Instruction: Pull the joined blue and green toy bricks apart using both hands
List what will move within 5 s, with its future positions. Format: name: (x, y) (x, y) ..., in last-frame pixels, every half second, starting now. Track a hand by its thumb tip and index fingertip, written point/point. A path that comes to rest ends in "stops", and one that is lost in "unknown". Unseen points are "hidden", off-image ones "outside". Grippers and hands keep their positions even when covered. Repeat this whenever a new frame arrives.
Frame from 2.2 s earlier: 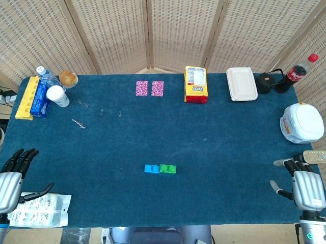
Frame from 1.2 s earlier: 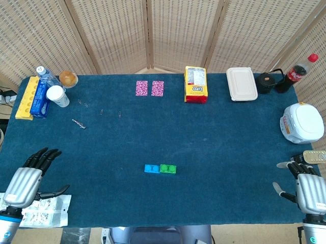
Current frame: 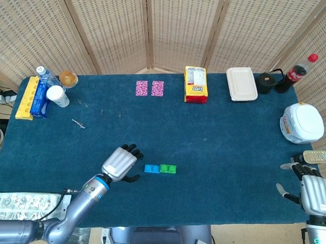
long blue toy brick: (160, 169) (160, 169) (160, 169) (160, 169) (159, 169) (158, 170) (154, 161) (159, 157) (174, 159) (187, 164) (190, 163)
short green toy brick: (168, 169) (168, 169) (168, 169) (168, 169) (167, 169) (166, 170) (162, 161) (167, 157) (182, 160) (194, 165) (197, 164)
left hand: (140, 176)/(143, 157) (146, 175)/(149, 157) (151, 174)/(154, 158) (151, 173)/(154, 160) (150, 172)/(154, 159) (148, 170)/(154, 157) (144, 161)/(151, 149) (149, 156)/(157, 144) (165, 156)/(174, 145) (178, 161)/(189, 149) (181, 160)/(192, 149)
right hand: (277, 184)/(281, 167) (284, 186)/(289, 168) (289, 187)/(294, 170) (292, 187)/(297, 171) (291, 187)/(296, 170) (289, 187)/(294, 169) (277, 184)/(281, 167) (250, 180)/(251, 163) (224, 176)/(223, 158) (214, 172)/(212, 153) (211, 172)/(209, 150)

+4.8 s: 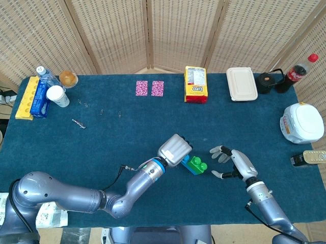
long blue toy brick: (190, 164) (190, 163) (190, 164) (190, 160) (193, 158) (198, 158) (197, 157) (189, 158) (183, 155) (169, 153) (161, 155)
short green toy brick: (197, 165) (198, 164) (197, 165) (198, 161) (201, 159) (206, 159) (206, 158) (206, 154) (212, 155) (204, 167) (202, 170)
left hand: (181, 161)/(192, 149) (181, 160)/(192, 149) (181, 161)/(192, 150) (182, 159)/(193, 147) (185, 158)/(196, 146) (189, 159)/(199, 146) (189, 158)/(199, 146) (185, 159)/(195, 147) (178, 157)/(190, 144) (162, 155)/(172, 141) (153, 157)/(162, 143)
right hand: (212, 171)/(210, 151) (210, 173)/(208, 148) (210, 170)/(210, 145) (211, 169)/(211, 143) (208, 168)/(207, 141) (206, 166)/(205, 143) (204, 164)/(205, 148) (205, 160)/(208, 147) (211, 161)/(214, 148) (215, 166)/(214, 148) (221, 165)/(220, 146)

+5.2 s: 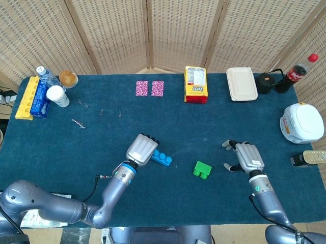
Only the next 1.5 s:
left hand: (151, 158)/(159, 144) (140, 161)/(151, 137) (110, 165)/(118, 131) (84, 170)/(87, 134)
right hand: (224, 164)/(223, 145) (228, 163)/(226, 144) (232, 162)/(231, 143) (237, 164)/(236, 144)

